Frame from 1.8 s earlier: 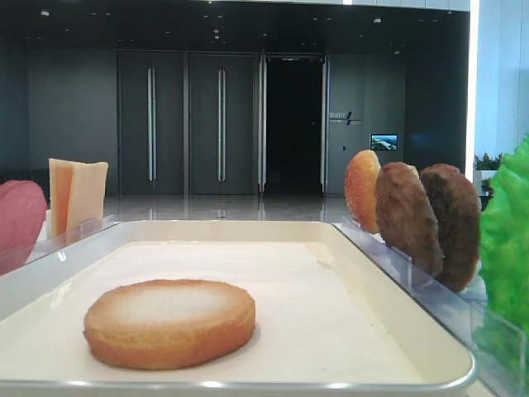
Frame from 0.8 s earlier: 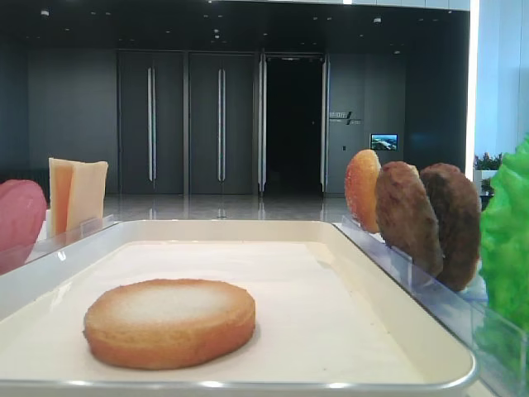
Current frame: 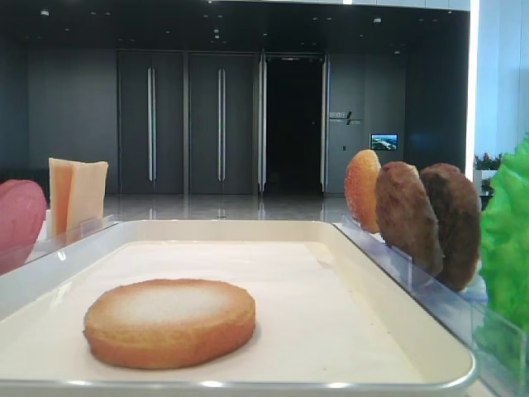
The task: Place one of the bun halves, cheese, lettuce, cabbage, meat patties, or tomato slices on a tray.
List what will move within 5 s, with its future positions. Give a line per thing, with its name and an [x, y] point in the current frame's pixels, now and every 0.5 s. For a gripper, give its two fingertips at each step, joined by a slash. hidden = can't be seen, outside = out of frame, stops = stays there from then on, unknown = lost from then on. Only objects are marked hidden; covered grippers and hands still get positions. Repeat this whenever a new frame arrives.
green lettuce leaf: [522, 237] [522, 237] [522, 237] [522, 237] [523, 230] [522, 210] [412, 130] [242, 43] [105, 77] [65, 151] [82, 213]
robot's right gripper: outside outside [521, 96]/outside [488, 91]/outside [516, 112]/outside outside outside outside outside [106, 71]/[109, 74] [124, 128]/[127, 131]

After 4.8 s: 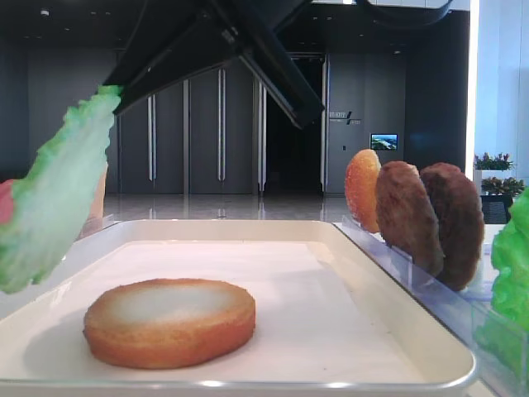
green lettuce leaf: [55, 194] [122, 241] [159, 261] [173, 272] [182, 290] [184, 295] stops
flat bottom bun half: [169, 323] [169, 323] [179, 323] [188, 323] stops
robot's right gripper: [106, 107]/[109, 111] [158, 157]/[162, 160] [209, 189]/[212, 191] [219, 196]/[234, 202] [227, 202]/[299, 224] [249, 141]/[319, 160] [334, 108]/[397, 121] [468, 126]/outside outside outside outside

